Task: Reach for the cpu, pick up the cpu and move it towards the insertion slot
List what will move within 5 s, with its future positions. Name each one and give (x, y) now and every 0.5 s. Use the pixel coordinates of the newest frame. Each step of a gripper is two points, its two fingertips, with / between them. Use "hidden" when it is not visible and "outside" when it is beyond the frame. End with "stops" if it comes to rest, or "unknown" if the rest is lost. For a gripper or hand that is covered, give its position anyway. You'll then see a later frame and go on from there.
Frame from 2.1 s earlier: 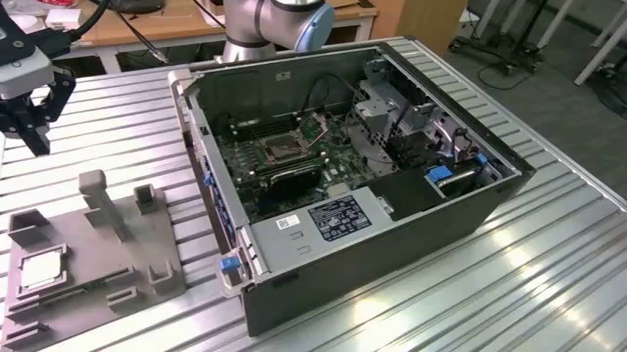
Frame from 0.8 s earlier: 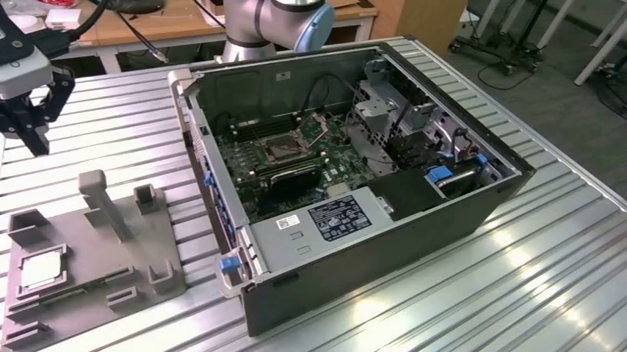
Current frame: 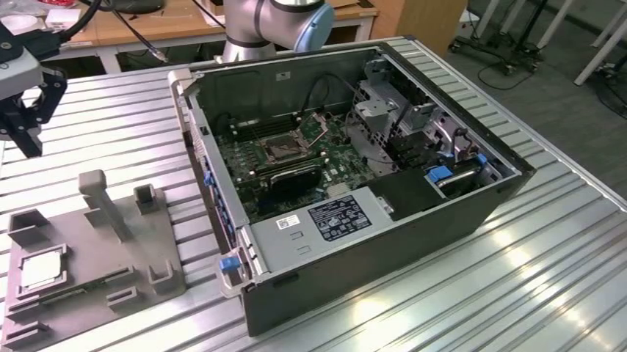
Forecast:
gripper: (38, 151)/(38, 151) (35, 152)/(35, 152) (33, 153)/(32, 153) (29, 153)/(29, 153) (22, 155)/(22, 155) (15, 156)/(15, 157) (15, 156)/(15, 156) (16, 156)/(14, 157) (21, 155)/(6, 159) (18, 156)/outside (16, 157)/outside

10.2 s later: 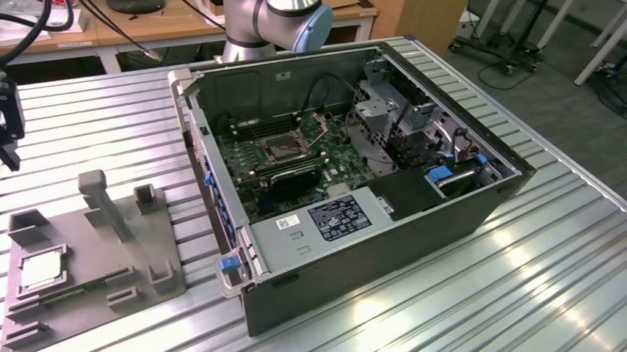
gripper: (17, 165)/outside (18, 166)/outside (19, 166)/outside (20, 168)/outside (21, 169)/outside (21, 169)/outside (22, 170)/outside (24, 173)/outside (26, 176)/outside stops

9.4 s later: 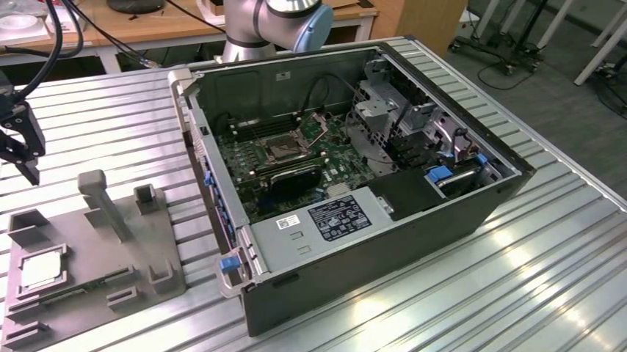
gripper: (36, 179)/outside (37, 181)/outside (38, 185)/outside (39, 189)/outside (40, 191)/outside (40, 191)/outside (41, 192)/outside stops

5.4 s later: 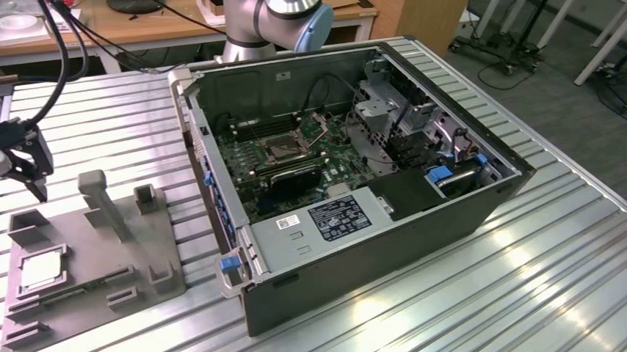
gripper: (44, 196)/outside (45, 197)/outside (46, 199)/outside (47, 200)/outside (49, 201)/outside (49, 202)/outside (50, 203)/outside (50, 203)/outside (51, 205)/outside (51, 209)/outside (51, 214)/outside

